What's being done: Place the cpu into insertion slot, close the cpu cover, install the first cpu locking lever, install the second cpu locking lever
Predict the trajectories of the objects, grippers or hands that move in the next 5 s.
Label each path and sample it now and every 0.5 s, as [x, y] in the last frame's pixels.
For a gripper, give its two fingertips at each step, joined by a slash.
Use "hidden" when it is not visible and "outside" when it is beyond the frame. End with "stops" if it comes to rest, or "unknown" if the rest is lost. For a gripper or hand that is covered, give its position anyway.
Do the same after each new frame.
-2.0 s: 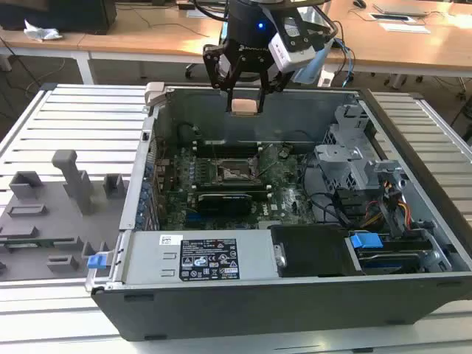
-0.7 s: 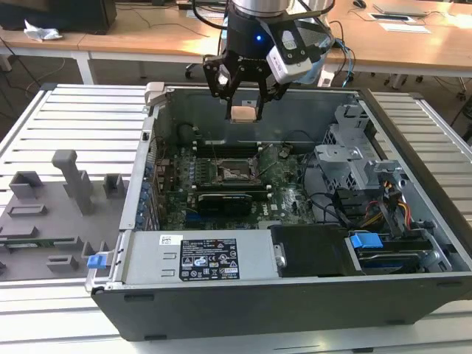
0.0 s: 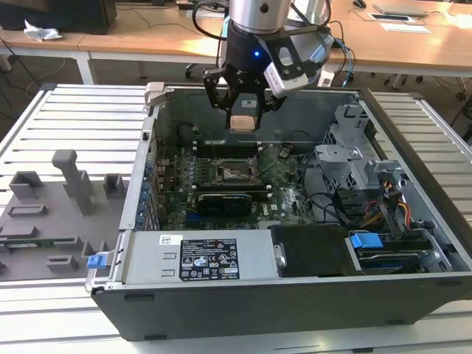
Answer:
silver square CPU: [243, 124] [242, 132] [241, 139] [240, 142] [241, 144] [241, 144] stops
gripper: [255, 128]/[230, 127] [254, 137]/[230, 136] [253, 142]/[229, 141] [253, 146]/[229, 145] [253, 147]/[230, 145] [254, 148]/[231, 144] [255, 150]/[232, 144] [255, 151]/[233, 144] [256, 152]/[235, 144] stops

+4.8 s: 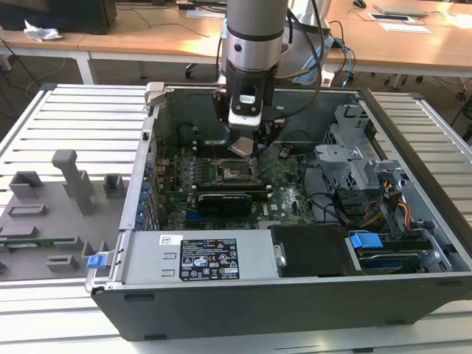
silver square CPU: [243, 147] [243, 148] [244, 149] [244, 150] [245, 151] [245, 152] [246, 153] [246, 155] [246, 156] stops
gripper: [256, 155]/[237, 144] [256, 156]/[238, 145] [256, 158]/[239, 145] [255, 160]/[241, 146] [255, 161]/[242, 147] [254, 163]/[244, 148] [253, 165]/[245, 149] [252, 167]/[247, 151] [251, 169]/[248, 152] [249, 171]/[246, 155] [247, 173]/[245, 156]

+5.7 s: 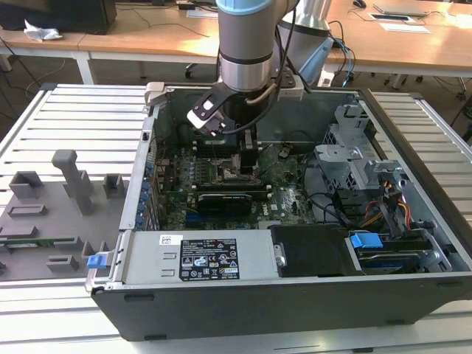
silver square CPU: [246, 161] [244, 160] [243, 160] [241, 161] [239, 162] [238, 164] [237, 166] stops
gripper: [247, 173]/[245, 157] [246, 172]/[243, 156] [244, 172]/[242, 156] [242, 173]/[240, 157] [240, 173]/[238, 158] [239, 173]/[237, 158] [239, 176]/[236, 161] [238, 178]/[236, 163] stops

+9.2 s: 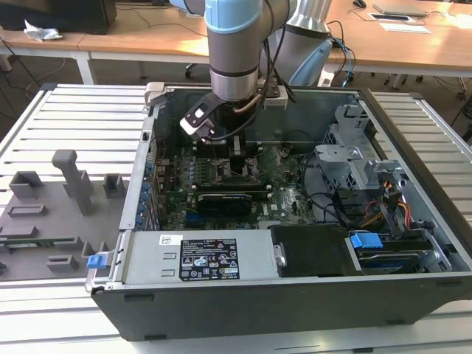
gripper: [238, 177]/[236, 160] [237, 173]/[236, 166] [237, 169]/[237, 169] [237, 171]/[237, 171] [237, 172]/[237, 171] [237, 172]/[237, 172] [237, 171]/[237, 170] [237, 167]/[237, 167] [237, 164]/[237, 164] [238, 161]/[238, 161] [238, 156]/[238, 156]

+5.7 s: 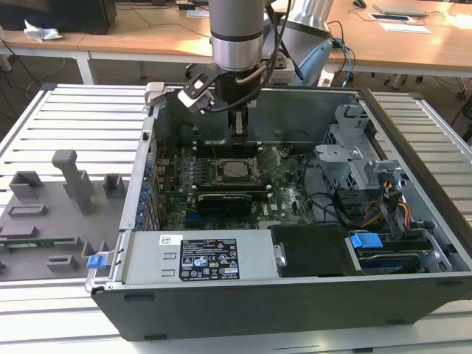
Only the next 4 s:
gripper: [239, 152]/[239, 152] [239, 152]/[239, 152] [239, 152]/[239, 152] [239, 150]/[239, 150] [239, 148]/[239, 148] [250, 148]/[250, 148] [265, 148]/[265, 148] [276, 148]/[276, 148] [284, 148]/[284, 148]

